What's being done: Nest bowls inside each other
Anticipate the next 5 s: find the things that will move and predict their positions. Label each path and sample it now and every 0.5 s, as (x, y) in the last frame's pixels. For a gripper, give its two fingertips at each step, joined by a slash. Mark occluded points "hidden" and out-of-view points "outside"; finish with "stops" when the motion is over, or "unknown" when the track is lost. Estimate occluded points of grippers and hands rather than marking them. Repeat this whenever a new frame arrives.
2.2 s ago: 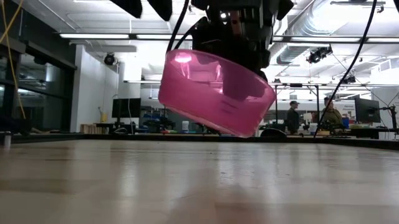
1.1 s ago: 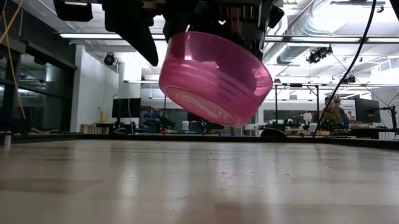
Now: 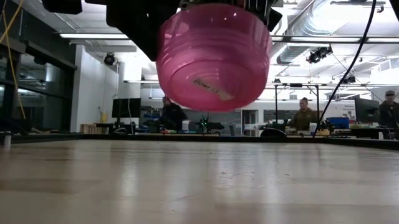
translucent pink bowl: (214, 57) (209, 47) (202, 62) (176, 67) (82, 32) (7, 5) hidden hidden hidden hidden hidden
robot's left gripper: (165, 63)/(165, 63) (160, 62)/(160, 62) (157, 65)/(157, 65) (126, 61)/(126, 61) (17, 22)/(17, 22) outside outside stops
robot's right gripper: (227, 93)/(227, 95) (241, 64)/(242, 84) (241, 63)/(243, 80) (246, 50)/(247, 65) (229, 57)/(231, 68) (222, 47)/(225, 60) (217, 40)/(220, 54) (220, 28)/(223, 44) (227, 16)/(231, 35) outside/(227, 20) outside/(224, 20)

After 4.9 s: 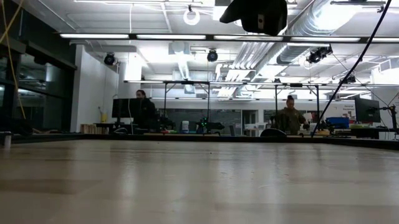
robot's right gripper: outside/(225, 20) outside/(224, 20) outside/(208, 4) outside outside outside outside outside outside outside outside

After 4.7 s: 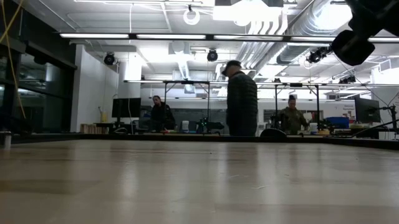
robot's left gripper: outside outside outside outside outside outside outside outside outside outside (65, 17)/(51, 11)
robot's right gripper: outside outside/(355, 11) (379, 5)/(359, 24) (390, 15)/(368, 34) stops

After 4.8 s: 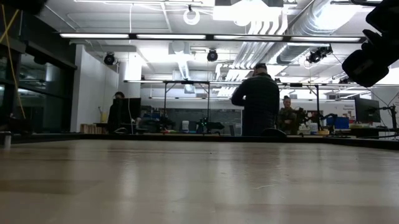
robot's left gripper: (36, 2)/outside (51, 26)/(34, 18) (44, 27)/(29, 20) (29, 33)/(12, 26) outside outside outside outside outside stops

